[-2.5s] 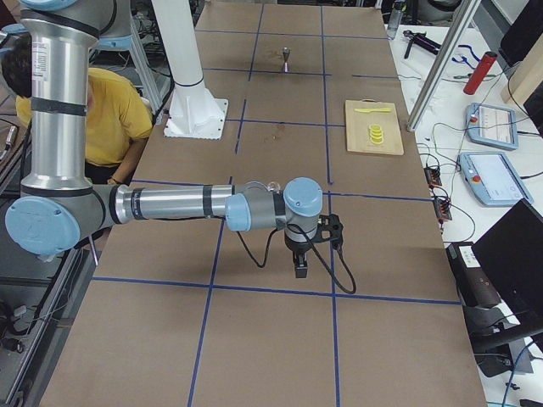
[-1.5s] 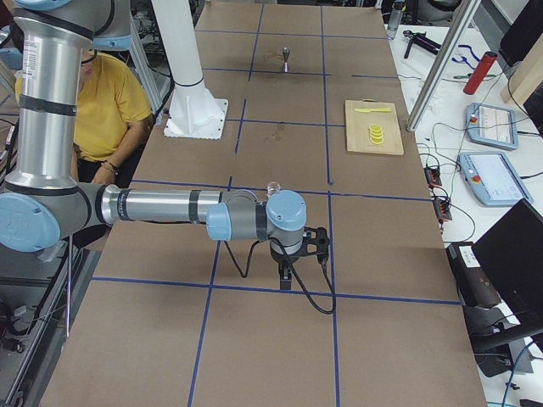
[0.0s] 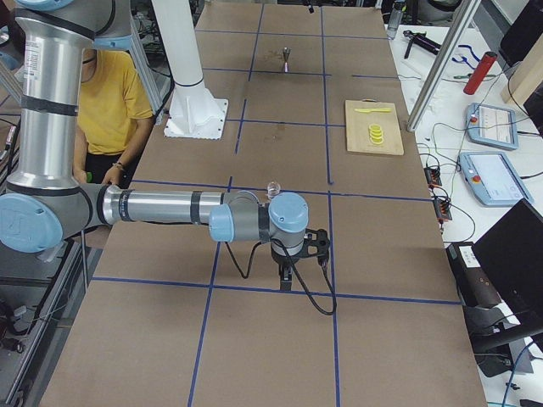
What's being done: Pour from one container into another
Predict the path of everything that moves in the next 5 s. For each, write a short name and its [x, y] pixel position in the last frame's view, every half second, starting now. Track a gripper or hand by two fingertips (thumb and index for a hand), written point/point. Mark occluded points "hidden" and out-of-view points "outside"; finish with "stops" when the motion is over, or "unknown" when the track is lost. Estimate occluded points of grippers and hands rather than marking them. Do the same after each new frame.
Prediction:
green-handled stick: [85, 233] [89, 227] [94, 221] [98, 215] [99, 215] [100, 213] [100, 212] stops
hand on the left: [87, 178]/[83, 187] [90, 178]/[86, 187] [93, 179]/[88, 187] [95, 179]/[91, 187] [95, 179]/[91, 187] [95, 178]/[92, 187] [95, 177]/[92, 186] [95, 177]/[92, 186] [94, 176]/[92, 185] [96, 174]/[91, 183] [96, 171]/[90, 181]
hand on the right: [104, 181]/[105, 190] [105, 181]/[106, 190] [106, 181]/[106, 190] [106, 181]/[107, 190] [107, 179]/[108, 188] [101, 173]/[103, 181] [98, 162]/[98, 170] [94, 151]/[93, 158] [91, 139]/[87, 146] [90, 139]/[87, 147] [87, 141]/[83, 148]
robot's left gripper: [318, 12]/[311, 17] [314, 22]/[308, 27] [305, 28]/[301, 34] [298, 36]/[293, 42] [289, 41]/[284, 48] [283, 44]/[279, 51] [281, 47]/[278, 54] [281, 51]/[278, 58] [283, 53]/[279, 61] [283, 56]/[279, 64] [283, 58]/[279, 67]
robot's right gripper: [285, 255]/[285, 284] [284, 256]/[284, 285] [283, 256]/[283, 285] [282, 256]/[282, 285] [281, 257]/[281, 286] [280, 258]/[279, 288] stops

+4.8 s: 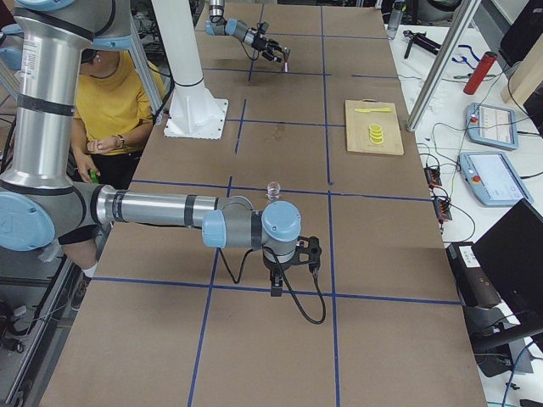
metal jigger: [286, 59] [286, 59] [286, 59] [286, 59] [286, 59] [286, 59] [287, 61] [288, 62] [291, 66] [294, 71] [295, 72]
green-handled stick: [101, 210] [100, 204] [100, 197] [101, 191] [102, 188] [103, 185] [102, 182] [102, 179] [102, 178] [102, 178] hidden
hand on the left: [98, 173]/[91, 181] [93, 168]/[89, 180] [93, 166]/[91, 179] [95, 161]/[94, 175] [97, 155]/[95, 167] [99, 148]/[97, 159] [94, 138]/[93, 148] [90, 128]/[89, 137] outside outside [44, 118]/[45, 136]
hand on the right: [90, 142]/[87, 148] [82, 140]/[77, 148] [75, 142]/[69, 150] [73, 138]/[67, 147] [74, 130]/[68, 141] [75, 123]/[68, 135] [76, 121]/[70, 131] [77, 119]/[72, 127] [81, 119]/[75, 126] [85, 120]/[77, 126] [78, 113]/[72, 121]
robot's left gripper: [283, 56]/[279, 65] [283, 61]/[279, 70] [286, 59]/[283, 68] [288, 59]/[285, 68] [288, 61]/[285, 69] [288, 65]/[287, 69] [290, 63]/[289, 65] [291, 66]/[290, 68] [295, 71]/[294, 73] [299, 77]/[297, 79] [299, 78]/[297, 80]
robot's right gripper: [276, 260]/[276, 289] [276, 260]/[275, 289] [276, 260]/[275, 290] [276, 260]/[275, 289] [276, 260]/[276, 289] [276, 260]/[276, 289] [277, 259]/[277, 288] [281, 248]/[283, 277] [291, 222]/[295, 250] [293, 191]/[297, 215] [288, 151]/[291, 173]

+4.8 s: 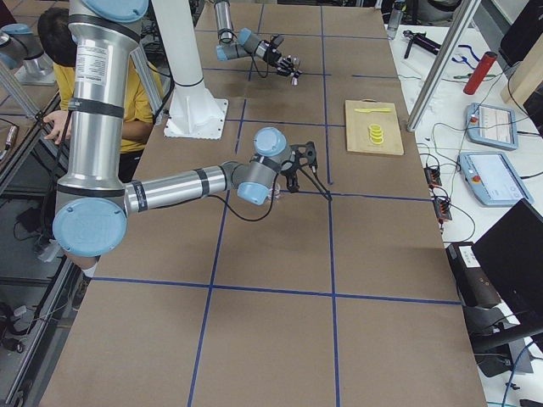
hand on the left: [44, 120]/[46, 138] [45, 116]/[47, 131] [46, 113]/[50, 122] [49, 113]/[54, 121] [53, 116]/[58, 124] [57, 118]/[62, 127] [58, 119]/[64, 128] [58, 119]/[65, 127] [58, 119]/[66, 127] [58, 116]/[66, 125] [58, 113]/[66, 124]
hand on the right: outside [74, 112]/[67, 120] [68, 111]/[59, 118] [66, 111]/[56, 119] [67, 113]/[56, 121] [67, 115]/[55, 123] [66, 116]/[55, 124] [65, 116]/[54, 124] [64, 116]/[53, 123] [64, 113]/[54, 121] [65, 111]/[54, 118]
robot's right gripper: [293, 163]/[296, 186] [279, 143]/[282, 163] [272, 141]/[274, 159] [272, 152]/[270, 172] [272, 166]/[270, 185] [272, 173]/[270, 192] [271, 178]/[269, 196] [271, 180]/[269, 198] [271, 180]/[270, 197] [275, 183]/[273, 199] [275, 182]/[274, 199]

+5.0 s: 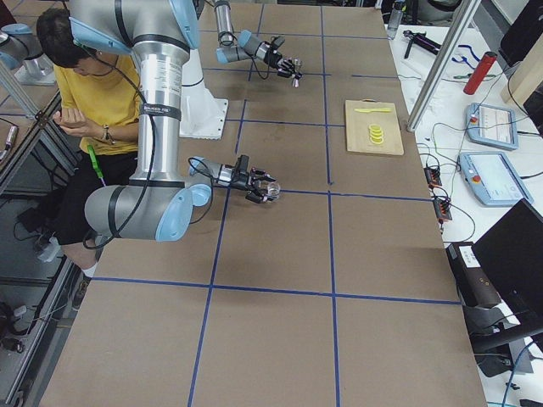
metal jigger: [296, 73] [296, 73] [296, 73] [296, 73] [296, 73] [296, 72] [296, 72] [294, 73] [291, 74] [290, 79] [288, 86]
small clear glass cup: [273, 191] [273, 191] [273, 191] [273, 190] [275, 177] [277, 164] [278, 149] [277, 128] [277, 107] [282, 99] [288, 93]
hand on the left: [58, 114]/[66, 124] [58, 110]/[67, 121] [58, 112]/[67, 122] [57, 113]/[67, 123] [52, 119]/[62, 127] [47, 124]/[57, 131] [42, 129]/[52, 134] [40, 130]/[51, 134] [38, 131]/[49, 134] [52, 129]/[59, 133] [69, 126]/[71, 132]
hand on the right: [64, 111]/[54, 118] [65, 109]/[55, 115] [65, 110]/[55, 116] [64, 112]/[54, 117] [65, 114]/[56, 121] [65, 117]/[58, 125] stops
robot's left gripper: [300, 79]/[299, 82] [300, 79]/[299, 82] [300, 80]/[299, 82] [300, 80]/[299, 82] [300, 80]/[299, 82] [300, 79]/[299, 82] [301, 78]/[299, 80] [301, 75]/[299, 78] [296, 78]/[293, 81] [298, 87]/[295, 90] [297, 91]/[293, 93]
robot's right gripper: [275, 182]/[274, 199] [276, 183]/[274, 200] [277, 184]/[275, 200] [279, 186]/[277, 200] [280, 189]/[279, 197] [284, 173]/[283, 182] [284, 146]/[284, 155] [284, 120]/[286, 128] [281, 105]/[284, 112] [279, 91]/[282, 97] [282, 87]/[286, 92]

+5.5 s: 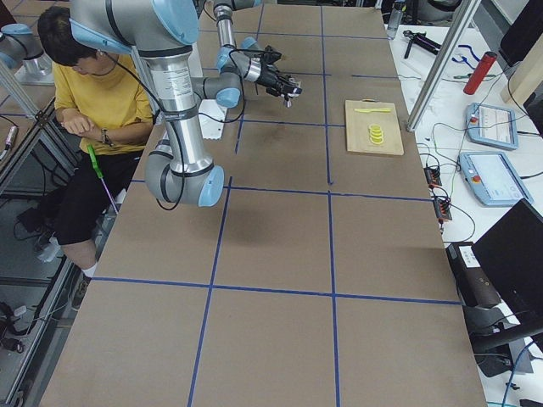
metal jigger: [287, 93] [289, 97] [293, 101] [293, 102] [293, 104] stops
hand on the left: [88, 123]/[85, 131] [93, 130]/[90, 140] [89, 138]/[86, 150] [89, 139]/[85, 151] [90, 140]/[85, 152] [90, 141]/[85, 153] [89, 135]/[87, 141] [84, 127]/[84, 134] [79, 120]/[82, 127] [82, 118]/[85, 126] [87, 117]/[90, 127]
robot's left gripper: [291, 101]/[288, 103] [293, 104]/[289, 107] [297, 107]/[293, 109] [298, 110]/[294, 112] stops

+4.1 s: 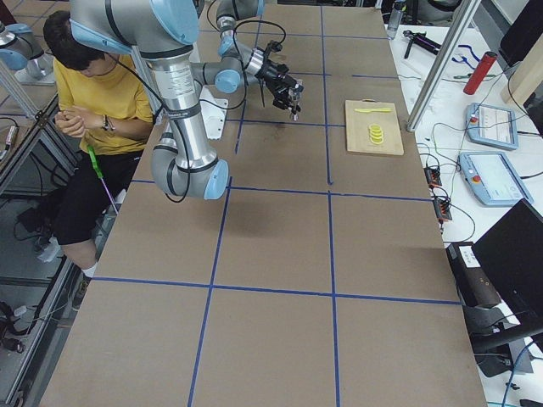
hand on the left: [78, 119]/[81, 125] [83, 118]/[86, 126] [88, 117]/[91, 127] [86, 109]/[92, 119] [85, 108]/[82, 135] [84, 114]/[80, 142] [83, 117]/[83, 144] [84, 114]/[89, 142] [85, 114]/[91, 141] stops
hand on the right: [66, 109]/[56, 120] [65, 111]/[56, 122] [64, 112]/[56, 125] [73, 109]/[64, 125] [75, 109]/[62, 129] [76, 113]/[61, 128] [76, 115]/[62, 127] [76, 114]/[63, 125] [77, 113]/[64, 125] stops

